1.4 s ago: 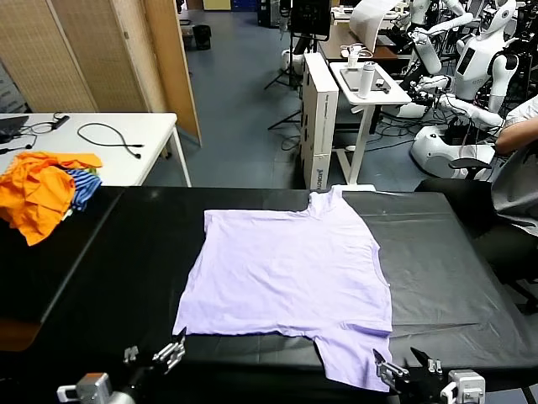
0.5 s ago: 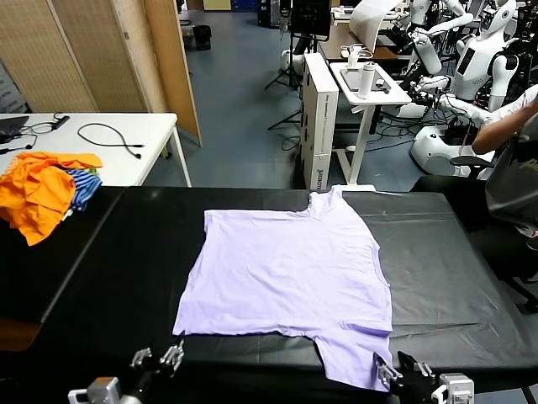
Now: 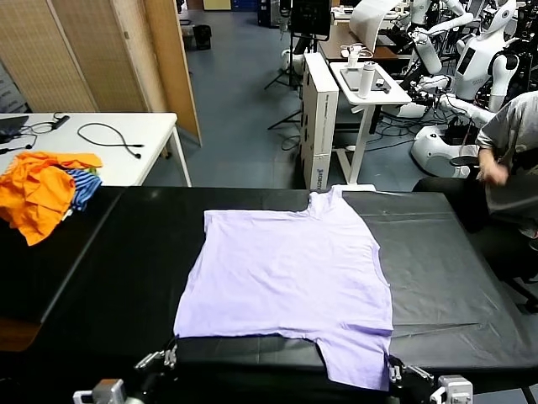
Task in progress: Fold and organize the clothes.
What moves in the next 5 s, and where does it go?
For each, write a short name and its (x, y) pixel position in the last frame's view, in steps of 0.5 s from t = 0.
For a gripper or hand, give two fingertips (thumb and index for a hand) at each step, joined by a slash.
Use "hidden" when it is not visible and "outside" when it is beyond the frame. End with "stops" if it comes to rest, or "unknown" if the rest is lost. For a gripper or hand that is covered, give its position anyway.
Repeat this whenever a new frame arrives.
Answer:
lavender t-shirt: (294, 281) (289, 274) (284, 268) (282, 264) (282, 261) (282, 261) (282, 262) (282, 262) (272, 271) (261, 283) (259, 286)
human hand: (506, 175)/(502, 184) (487, 187)/(482, 196) (468, 199)/(463, 207) (460, 204)/(456, 212) stops
robot's left gripper: (177, 334)/(181, 333) (160, 328)/(163, 327) (164, 295)/(167, 295) (173, 276)/(176, 276) (182, 272)/(185, 272) (159, 276)/(190, 274) (157, 293)/(191, 291) (175, 293)/(179, 293) (161, 310)/(164, 310) (142, 327)/(150, 327) (119, 315)/(159, 311)
robot's right gripper: (385, 354)/(381, 354) (376, 336)/(373, 336) (372, 288)/(369, 288) (362, 262)/(359, 262) (365, 259)/(362, 259) (390, 282)/(357, 282) (386, 302)/(360, 303) (372, 306)/(369, 306) (365, 318)/(362, 319) (368, 327)/(351, 330) (376, 291)/(340, 299)

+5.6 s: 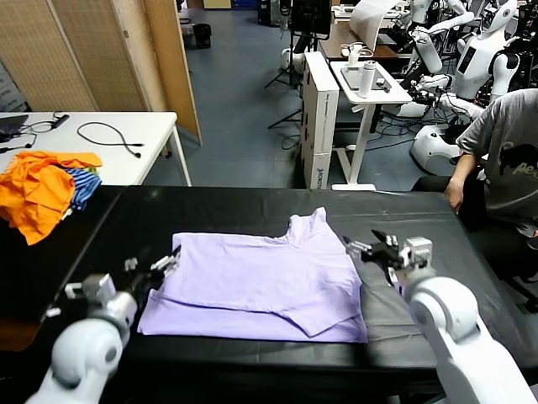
robot's left gripper: (153, 244)/(185, 241) (164, 226)/(192, 223) (164, 234)/(192, 232) (167, 237)/(191, 236) (173, 238)/(188, 238) (178, 235)/(182, 235) (179, 234)/(181, 234) (171, 230)/(174, 230) (172, 230)/(175, 230) (174, 235)/(177, 235) (178, 241)/(181, 241)
robot's right gripper: (369, 221)/(338, 225) (362, 220)/(334, 222) (352, 222)/(325, 226) (342, 225)/(326, 227) (333, 226)/(327, 227) (331, 226)/(329, 227) (332, 219)/(330, 219) (339, 219)/(336, 219) (342, 234)/(339, 235) (351, 231)/(324, 234) (342, 228)/(317, 231)

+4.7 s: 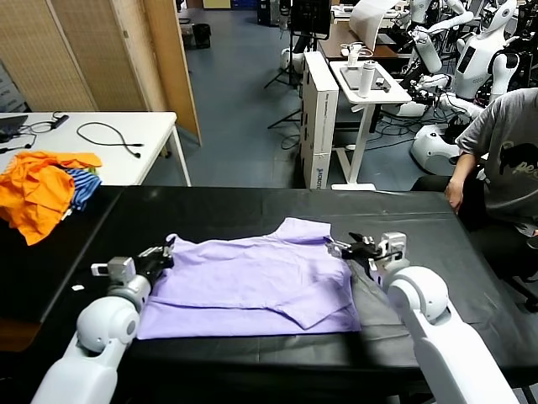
robot's left gripper: (175, 237)/(179, 237) (177, 243)/(180, 243) (178, 243)/(181, 243) (177, 242)/(180, 242) (171, 231)/(174, 231) (167, 232)/(175, 232) (160, 240)/(189, 241) (152, 239)/(180, 238) (154, 238)/(181, 237) (166, 237)/(169, 237) (163, 220)/(166, 220)
robot's right gripper: (349, 229)/(321, 232) (340, 230)/(318, 232) (331, 228)/(327, 229) (330, 228)/(328, 228) (331, 227)/(329, 227) (327, 230)/(324, 230) stops

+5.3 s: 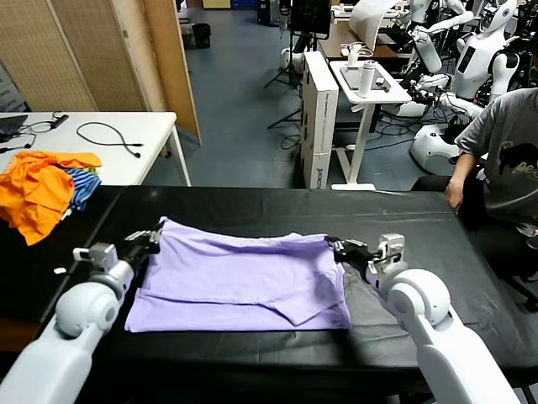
lavender t-shirt: (239, 282) (239, 286) (238, 294) (240, 298) stops
robot's left gripper: (164, 221)/(167, 221) (149, 238)/(152, 238) (146, 255)/(149, 255) (143, 270)/(147, 270) (118, 283)/(154, 278) (111, 280)/(148, 272) (125, 267)/(159, 264) (131, 275)/(165, 275) (138, 278)/(171, 278) (138, 281)/(170, 281) (145, 277)/(164, 277)
robot's right gripper: (327, 234)/(325, 234) (339, 254)/(336, 254) (339, 277)/(336, 278) (340, 287)/(337, 288) (351, 283)/(322, 290) (351, 257)/(321, 261) (350, 249)/(321, 251) (347, 247)/(318, 249) (343, 248)/(314, 250) (338, 253)/(315, 254) (329, 258)/(325, 258)

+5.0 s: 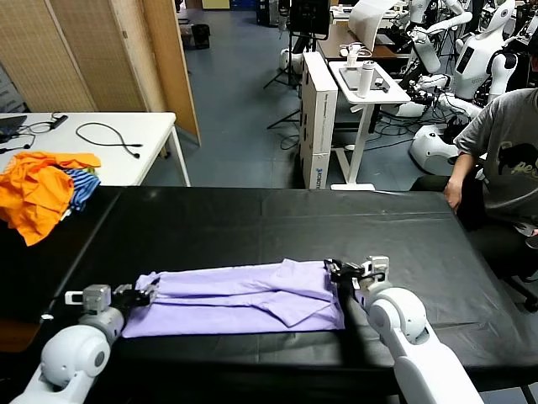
lavender t-shirt: (236, 300) (238, 296) (240, 293) (241, 292) (241, 293) (236, 292) (212, 289) (204, 287) (203, 286) (209, 287) (211, 287)
robot's left gripper: (145, 277)/(164, 277) (160, 260)/(164, 260) (140, 259)/(172, 260) (136, 277)/(167, 271) (139, 285)/(168, 276) (151, 285)/(158, 283) (129, 271)/(134, 271) (91, 254)/(97, 255) (177, 257)/(182, 257) (215, 262)/(220, 261) (224, 262)/(229, 261)
robot's right gripper: (329, 258)/(325, 258) (335, 260)/(332, 260) (353, 259)/(324, 261) (359, 259)/(329, 261) (359, 259)/(329, 261) (359, 259)/(329, 261) (359, 259)/(329, 260) (357, 260)/(327, 262) (370, 267)/(339, 268) (369, 272)/(338, 273) (363, 276)/(332, 277)

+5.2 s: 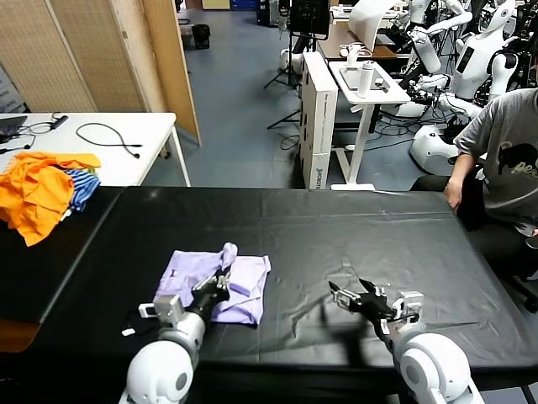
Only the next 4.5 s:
lavender t-shirt: (212, 287) (212, 287) (212, 287) (212, 287) (212, 287) (214, 287) (218, 286) (223, 286) stops
robot's left gripper: (228, 265)/(236, 264) (217, 254)/(250, 251) (183, 251)/(218, 250) (179, 262)/(214, 261) (174, 265)/(210, 264) (173, 266)/(209, 264) (169, 262)/(205, 260) (169, 259)/(199, 258) (167, 266)/(191, 264) (173, 265)/(196, 263)
robot's right gripper: (358, 276)/(327, 278) (335, 269)/(304, 276) (287, 265)/(257, 280) (261, 249)/(231, 260) (251, 256)/(232, 260) (249, 255)/(246, 256) (267, 264)/(254, 266) (306, 256)/(275, 261) (322, 258)/(291, 263) (325, 258)/(293, 262)

